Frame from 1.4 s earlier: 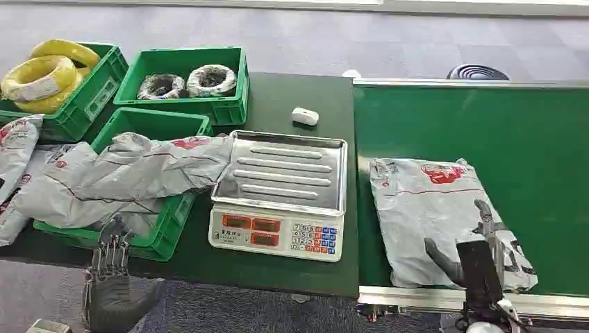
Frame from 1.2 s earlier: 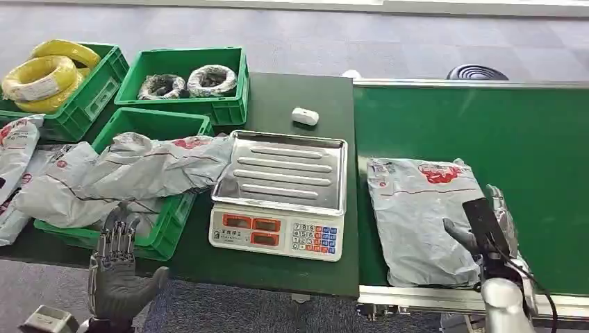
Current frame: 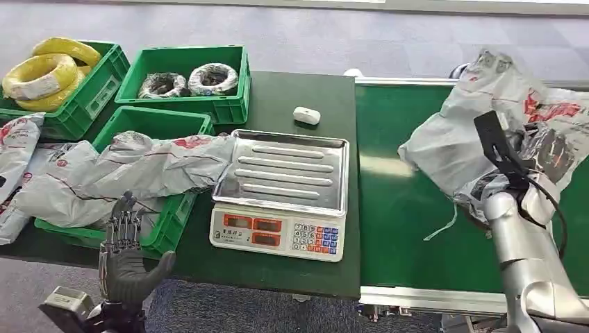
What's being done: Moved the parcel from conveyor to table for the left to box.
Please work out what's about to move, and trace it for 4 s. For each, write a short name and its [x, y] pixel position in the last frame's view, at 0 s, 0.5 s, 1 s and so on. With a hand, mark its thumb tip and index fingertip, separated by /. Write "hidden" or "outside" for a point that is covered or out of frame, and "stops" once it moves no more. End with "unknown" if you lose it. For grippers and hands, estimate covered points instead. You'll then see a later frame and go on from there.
grey plastic mailer parcel: [497, 133] [353, 127] [296, 161] [274, 176] [274, 177] [282, 180] [283, 187] [250, 140] [158, 118]
left robot hand: [171, 254]/[142, 210] [173, 220]/[142, 171] [172, 199]/[134, 154] [194, 194]/[167, 137] [253, 184]/[242, 122] [291, 179]/[283, 149] [293, 170]/[293, 154] [234, 112]/[236, 89] [148, 91]/[141, 64]
right robot hand: [511, 145]/[532, 129] [379, 129]/[385, 99] [313, 145]/[314, 101] [320, 149]/[333, 93] [373, 164]/[410, 102] [376, 200]/[418, 140] [379, 220]/[423, 162] [393, 231]/[439, 177] [400, 238]/[449, 187]

